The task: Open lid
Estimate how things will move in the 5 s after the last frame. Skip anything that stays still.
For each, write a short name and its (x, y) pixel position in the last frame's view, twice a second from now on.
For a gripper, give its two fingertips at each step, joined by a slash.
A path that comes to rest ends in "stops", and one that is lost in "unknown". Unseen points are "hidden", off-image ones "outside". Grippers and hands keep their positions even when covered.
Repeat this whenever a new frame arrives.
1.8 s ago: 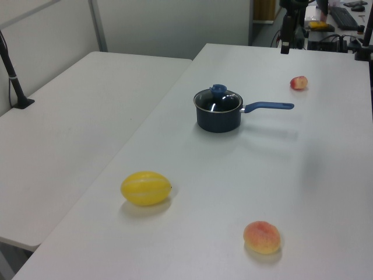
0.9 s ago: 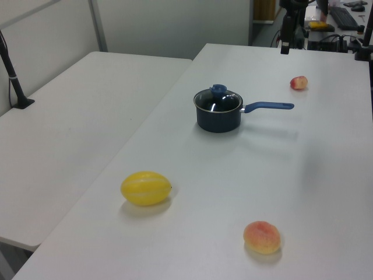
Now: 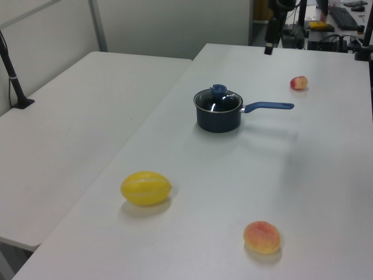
gripper: (274, 43)/(267, 54) (247, 40)/(235, 48) (234, 51)/(221, 59) (231, 63)/(218, 73) (231, 73)/(218, 84) (230, 76)/(214, 87) (229, 79)/(213, 89) (228, 80)/(212, 90) (228, 86)/(212, 96) (224, 91)/(214, 98) (223, 88)/(213, 95)

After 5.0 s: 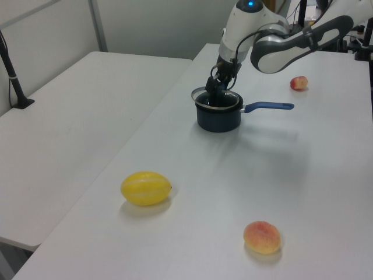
glass lid with blue knob: (216, 97) (225, 85) (251, 79) (291, 88) (316, 108) (318, 127) (302, 136) (294, 140) (291, 141) stops
gripper: (223, 88)/(213, 95) (228, 74)/(217, 81) (254, 67)/(247, 76) (293, 75)/(290, 86) (319, 97)/(320, 110) (316, 118)/(318, 130) (300, 124)/(300, 136) (294, 129)/(294, 141) (294, 130)/(294, 142) (300, 122)/(300, 140) (305, 89)/(304, 108)

